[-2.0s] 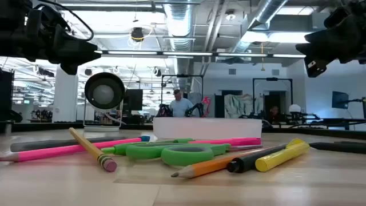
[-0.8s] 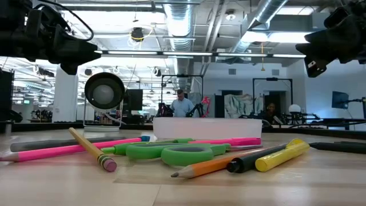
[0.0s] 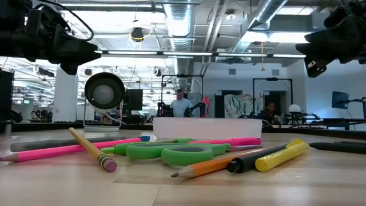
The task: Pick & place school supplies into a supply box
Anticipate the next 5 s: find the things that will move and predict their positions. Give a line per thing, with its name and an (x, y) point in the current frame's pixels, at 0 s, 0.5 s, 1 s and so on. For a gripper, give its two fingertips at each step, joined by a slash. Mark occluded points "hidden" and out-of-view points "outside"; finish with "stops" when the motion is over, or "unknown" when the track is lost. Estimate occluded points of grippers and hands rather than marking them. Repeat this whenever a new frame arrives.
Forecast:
yellow pencil with pink eraser: (91, 149) (91, 149) (91, 149) (91, 149) (91, 149) (91, 149) (91, 149) (91, 149) (91, 149) (93, 150) (116, 127)
robot's left gripper: (100, 56)/(97, 50) (100, 57)/(97, 49) (101, 48)/(99, 35) (101, 57)/(100, 45) outside outside (117, 11)/outside (97, 81)/(75, 73) (93, 125)/(68, 125) (87, 145)/(71, 147) (85, 144)/(83, 144)
robot's right gripper: (304, 41)/(296, 48) (304, 41)/(296, 48) (298, 13)/(292, 23) outside/(298, 0) outside outside outside outside outside outside outside

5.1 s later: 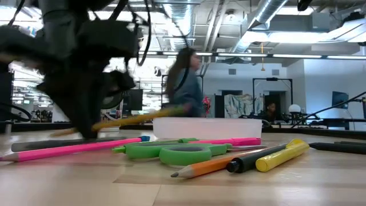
yellow pencil with pink eraser: (120, 122) (181, 74) (205, 73) (206, 106) (205, 106) hidden hidden hidden hidden hidden hidden
robot's left gripper: (95, 135)/(94, 135) (171, 86)/(171, 86) (196, 86)/(197, 86) (193, 117)/(193, 117) (194, 114)/(195, 114) (193, 111)/(195, 111) (199, 77)/(199, 75) (188, 36)/(185, 30) outside outside (100, 27)/(98, 15)
robot's right gripper: outside outside outside outside outside outside (297, 2)/(292, 14) (317, 37)/(316, 47) (324, 46)/(323, 55) (340, 48)/(340, 58) outside

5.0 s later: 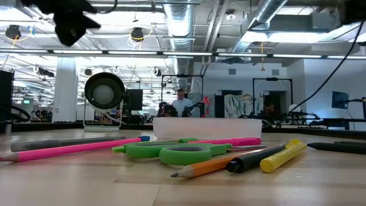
black pen: (353, 144) (353, 144) (353, 144) (354, 143) (356, 143) (352, 143) (330, 139) (310, 125) (271, 118) (231, 112) (218, 109)
robot's left gripper: (100, 27)/(98, 15) (105, 39)/(104, 30) (105, 39)/(105, 31) (106, 40)/(105, 32) (106, 40)/(105, 31) (106, 40)/(106, 32) (107, 41)/(108, 33) stops
robot's right gripper: outside outside outside outside outside outside (327, 141)/(327, 141) (303, 115)/(303, 115) (253, 85)/(253, 85) (218, 104)/(218, 104) (213, 106)/(214, 107)

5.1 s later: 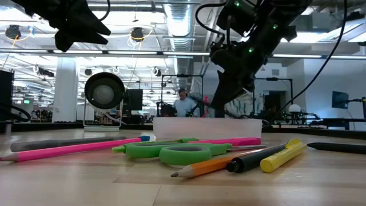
robot's left gripper: (108, 41)/(110, 34) (108, 41)/(110, 33) (108, 41)/(110, 32) (104, 65)/(106, 56) (97, 103)/(98, 94) (103, 120)/(104, 117) (95, 121)/(95, 120) (98, 120)/(98, 119) (92, 131)/(91, 129) (94, 146)/(94, 146) (81, 154)/(81, 157)
robot's right gripper: (213, 107)/(215, 107) (210, 89)/(212, 90) (232, 45)/(232, 48) (249, 31)/(249, 34) (260, 38)/(260, 40) (263, 39)/(262, 42) (263, 35)/(262, 38) stops

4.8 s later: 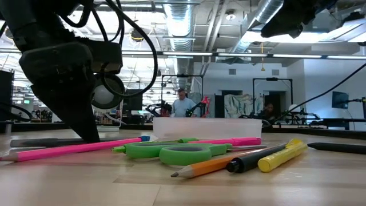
gray pen: (66, 142) (67, 141) (68, 141) (64, 141) (55, 141) (47, 140) (40, 139) (60, 127) (97, 107) (134, 88) (169, 83)
robot's left gripper: (91, 152)/(91, 153) (76, 156)/(76, 157) (75, 156)/(75, 157) (65, 157)/(65, 157) (50, 157)/(50, 157) (54, 151)/(54, 152) (57, 144)/(57, 144) (65, 131)/(65, 131) (102, 103)/(102, 103) (143, 86)/(143, 86) (185, 78)/(185, 78)

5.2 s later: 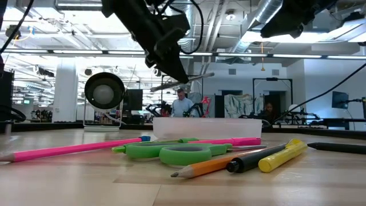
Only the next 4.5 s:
gray pen: (182, 82) (194, 94) (201, 101) (201, 101) hidden hidden hidden hidden hidden hidden
robot's left gripper: (186, 81)/(187, 81) (202, 94)/(202, 94) (205, 99)/(205, 99) (204, 99)/(206, 99) (209, 79)/(211, 77) (180, 53)/(181, 50) (175, 54)/(175, 51) stops
robot's right gripper: (261, 34)/(261, 37) (255, 23)/(255, 27) (255, 23)/(255, 27) (254, 24)/(255, 28) (260, 21)/(259, 27) (315, 30)/(313, 37) outside outside outside outside

